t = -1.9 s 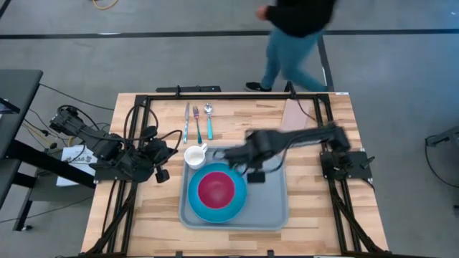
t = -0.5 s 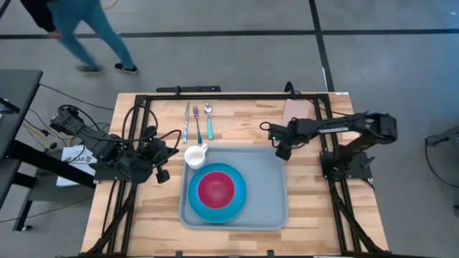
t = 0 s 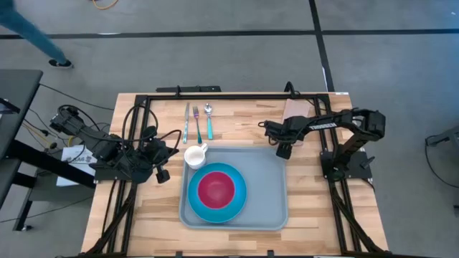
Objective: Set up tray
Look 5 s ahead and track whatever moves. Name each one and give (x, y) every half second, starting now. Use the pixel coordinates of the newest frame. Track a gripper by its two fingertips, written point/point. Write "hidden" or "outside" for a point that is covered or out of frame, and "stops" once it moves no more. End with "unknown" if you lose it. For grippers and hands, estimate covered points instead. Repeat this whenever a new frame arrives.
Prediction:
pink napkin: (294, 120) (295, 120) (296, 120) (295, 120) (279, 137) (262, 169) (260, 184) (259, 187) (260, 189) (262, 188) (264, 187)
robot's right gripper: (286, 143)/(288, 135) (284, 140)/(287, 133) (283, 135)/(285, 129) (284, 133)/(284, 133) (266, 152)/(266, 152) (263, 190)/(263, 189) (253, 206)/(253, 203) (256, 207)/(256, 200) (256, 193)/(256, 184) (253, 189)/(253, 181) (260, 186)/(258, 180)

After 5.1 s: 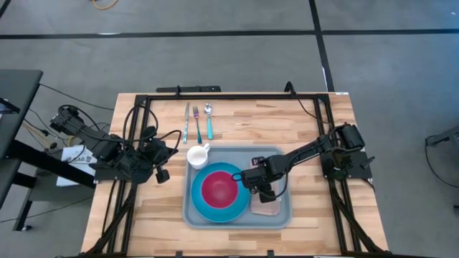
robot's left gripper: (178, 151)/(178, 151) (178, 151)/(178, 151) (178, 150)/(178, 150) (178, 139)/(178, 139) (178, 105)/(181, 107) (193, 104)/(196, 106) (194, 108)/(197, 110) stops
robot's right gripper: (260, 186)/(258, 179) (260, 186)/(258, 179) (264, 182)/(263, 173) (262, 158)/(262, 150) (254, 125)/(257, 117) (247, 106)/(250, 99) (249, 91)/(254, 85) (242, 109)/(246, 101) (246, 122)/(249, 115) stops

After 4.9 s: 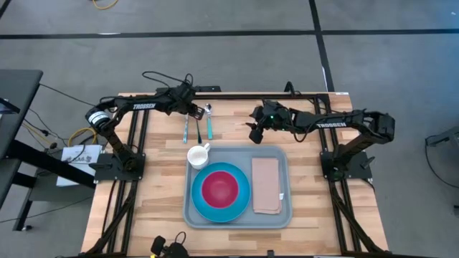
iridescent fork: (197, 125) (198, 123) (197, 121) (196, 118) stops
robot's left gripper: (192, 107)/(195, 109) (193, 108)/(196, 109) (196, 106)/(199, 108) (198, 106)/(201, 108) (199, 105)/(200, 106) (199, 105)/(199, 105) (201, 102)/(201, 102) (198, 105)/(198, 105) (197, 111)/(197, 111) stops
robot's right gripper: (245, 123)/(249, 116) (245, 125)/(249, 118) (247, 129)/(250, 122) (247, 129)/(250, 122) (247, 129)/(250, 122) (247, 129)/(250, 122) (246, 128)/(249, 121) (242, 120)/(245, 113) (240, 116)/(243, 109) (240, 118)/(243, 111) (240, 120)/(243, 113)

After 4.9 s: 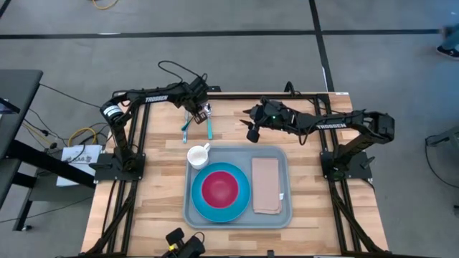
iridescent fork: (193, 116) (193, 116) (193, 113) (193, 109) (218, 122) (248, 146) (265, 165) (265, 179) (263, 185) stops
robot's left gripper: (198, 109)/(198, 109) (195, 111)/(198, 115) (195, 112)/(198, 116) (196, 106)/(196, 106) (218, 104)/(218, 104) (254, 147)/(254, 147) (274, 162)/(274, 162) (266, 172)/(266, 172) (266, 180)/(266, 180) (260, 178)/(263, 178) (259, 161)/(262, 163)
robot's right gripper: (240, 120)/(243, 112) (240, 120)/(243, 113) (240, 120)/(243, 113) (246, 122)/(249, 114) (269, 119)/(274, 112) (285, 125)/(290, 118) (290, 114)/(296, 107) (290, 110)/(297, 104) (289, 117)/(295, 110) (290, 123)/(296, 116) (289, 125)/(295, 118)

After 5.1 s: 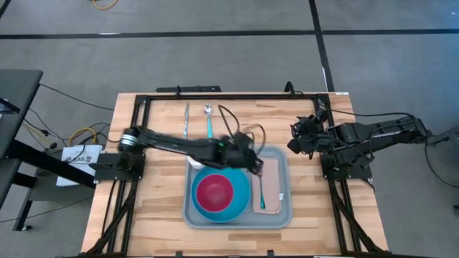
robot's left gripper: (250, 150)/(253, 152) (197, 116)/(201, 119) (179, 102)/(183, 104) (183, 107)/(186, 109) (182, 112)/(185, 114) stops
robot's right gripper: (290, 125)/(296, 118) (290, 125)/(296, 118) (283, 128)/(289, 121) (275, 122)/(281, 115) (266, 130)/(271, 123) (255, 122)/(260, 116) (255, 119)/(261, 113) (255, 118)/(261, 113) (255, 118)/(261, 112) (252, 110)/(258, 105) (253, 99)/(260, 96)

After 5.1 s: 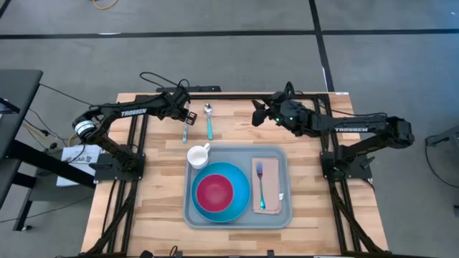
robot's left gripper: (182, 113)/(185, 114) (182, 112)/(185, 114) (182, 112)/(185, 114) (182, 113)/(185, 114) (182, 113)/(185, 114) (185, 108)/(188, 109) (184, 101)/(187, 102) (179, 106)/(182, 107) (182, 109)/(186, 111) stops
robot's right gripper: (252, 100)/(259, 97) (228, 101)/(233, 98) (210, 102)/(215, 99) (209, 102)/(213, 99) (211, 112)/(216, 109) (209, 111)/(215, 107) (203, 118)/(208, 115) (207, 122)/(213, 119) (206, 123)/(211, 120) (205, 128)/(210, 125) (212, 131)/(216, 128)

